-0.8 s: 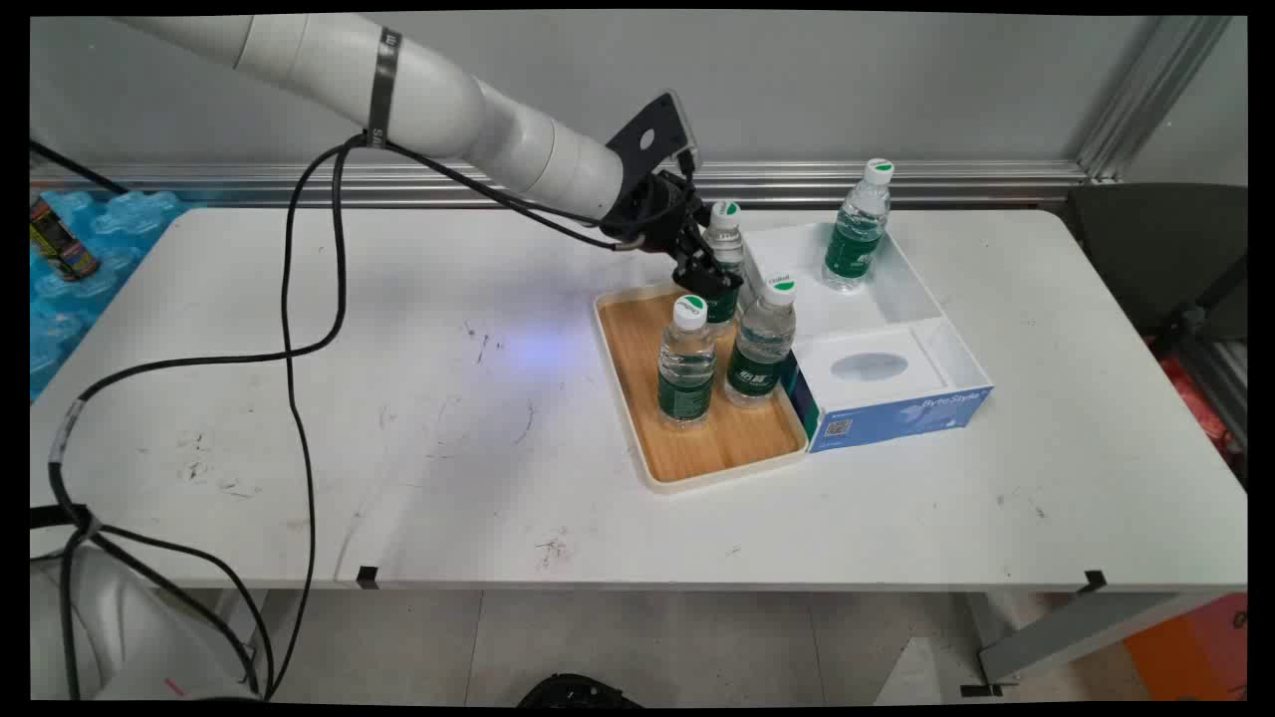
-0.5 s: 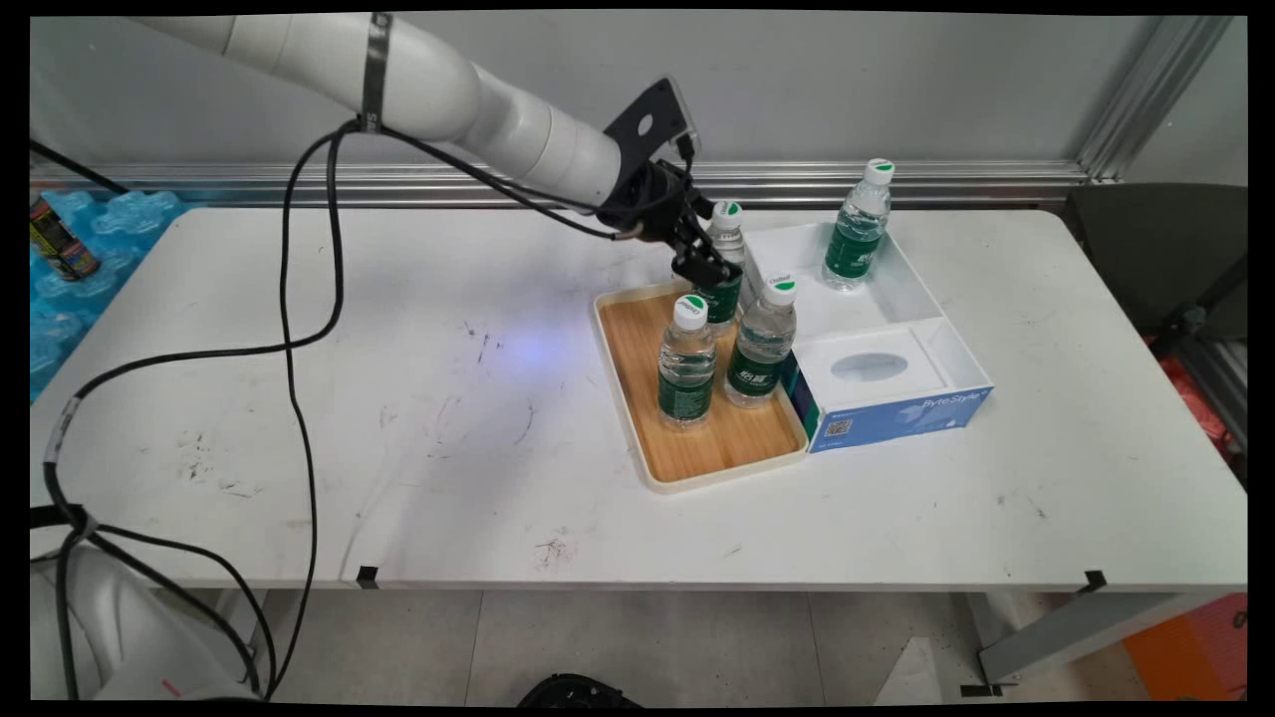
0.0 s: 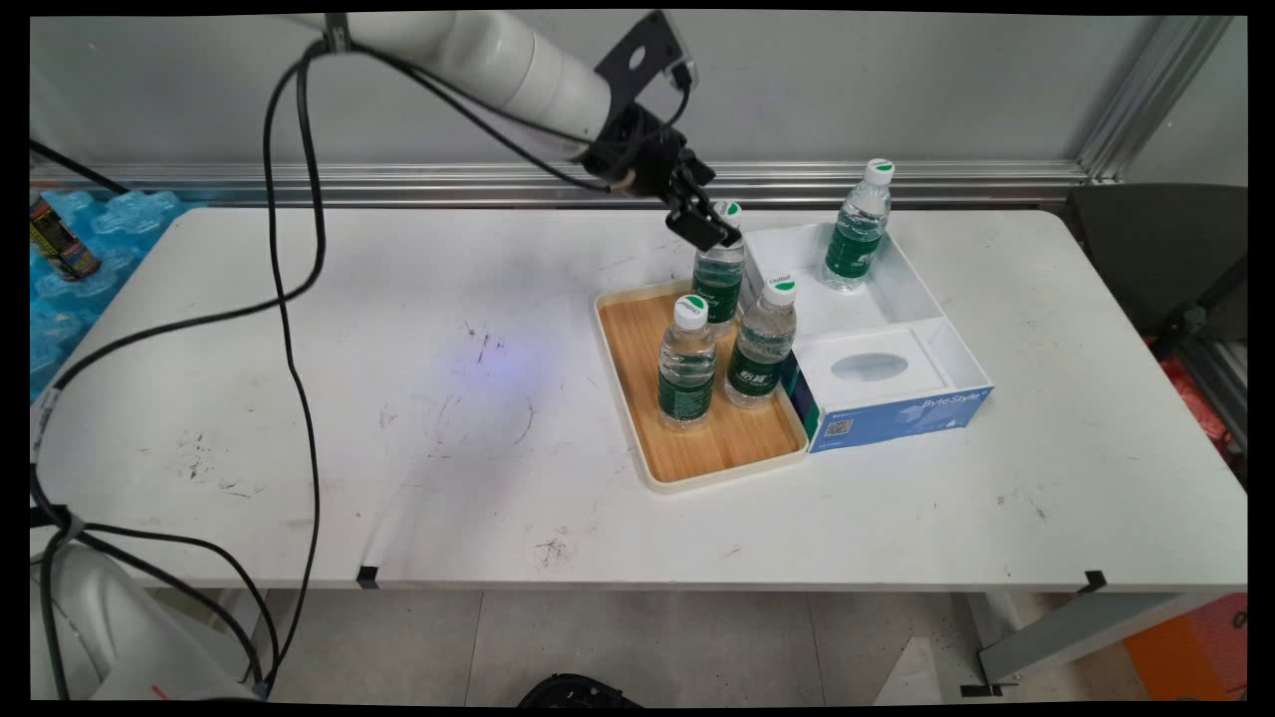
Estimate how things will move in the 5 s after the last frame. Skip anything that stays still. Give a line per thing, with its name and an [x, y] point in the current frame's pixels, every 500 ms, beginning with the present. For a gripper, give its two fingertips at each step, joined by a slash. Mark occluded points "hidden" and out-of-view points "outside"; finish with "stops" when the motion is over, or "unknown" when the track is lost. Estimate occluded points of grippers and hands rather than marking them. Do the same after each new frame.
water bottle with green label: [859, 227] [859, 227] [859, 227] [859, 227] [859, 227] [859, 227] [860, 226] [861, 226] [868, 195] [844, 142] [780, 152]
black robot gripper: [725, 245]/[719, 195] [777, 204]/[767, 158] [824, 176]/[812, 134] [855, 188]/[841, 147] [872, 201]/[855, 158] [881, 213]/[863, 169] [882, 218]/[867, 181] [883, 219]/[871, 189] [889, 188]/[877, 159] [866, 136]/[856, 108] [800, 144]/[793, 116]

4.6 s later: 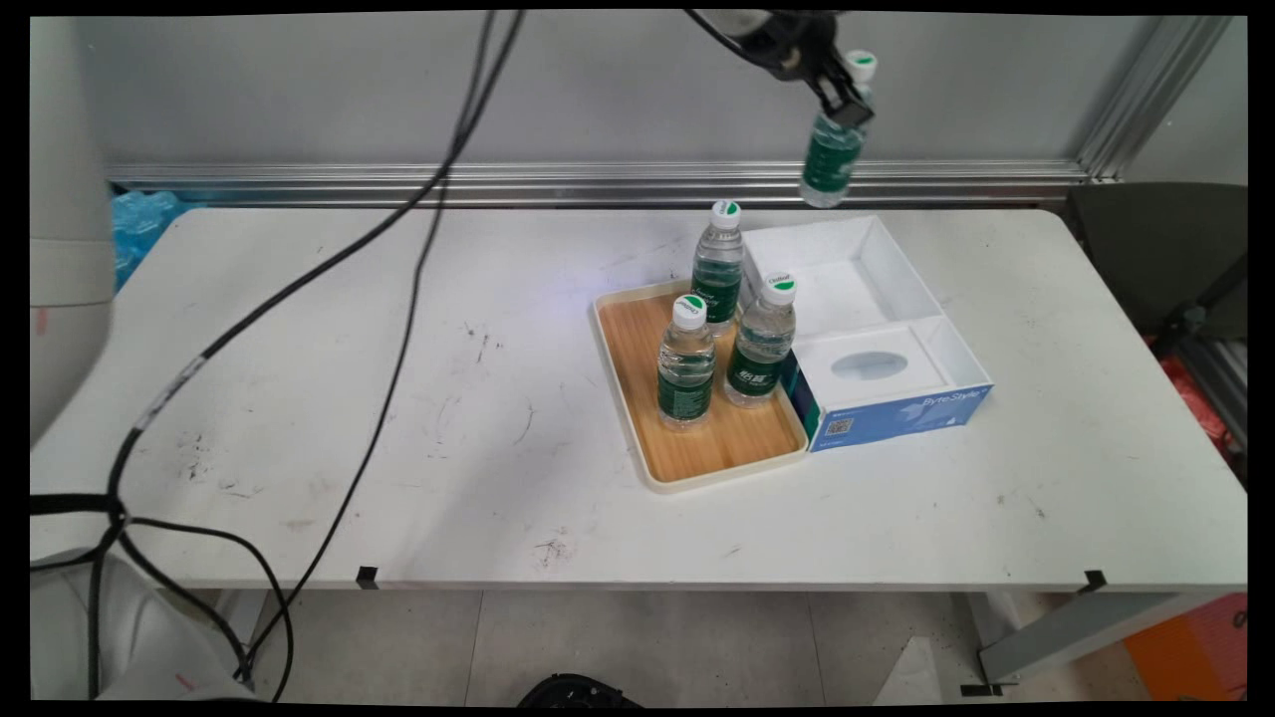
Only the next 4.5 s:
water bottle with green label: [839, 131] [765, 157] [692, 182] [623, 208] [614, 240] [622, 251] [633, 262] [642, 273] [647, 284] [651, 289]
black robot gripper: [861, 125]/[851, 98] [785, 149]/[779, 120] [710, 172]/[707, 142] [639, 196]/[639, 166] [626, 234]/[628, 203] [631, 246]/[633, 216] [641, 260]/[643, 229] [649, 269]/[651, 240] [655, 281]/[657, 251] [659, 289]/[661, 257]

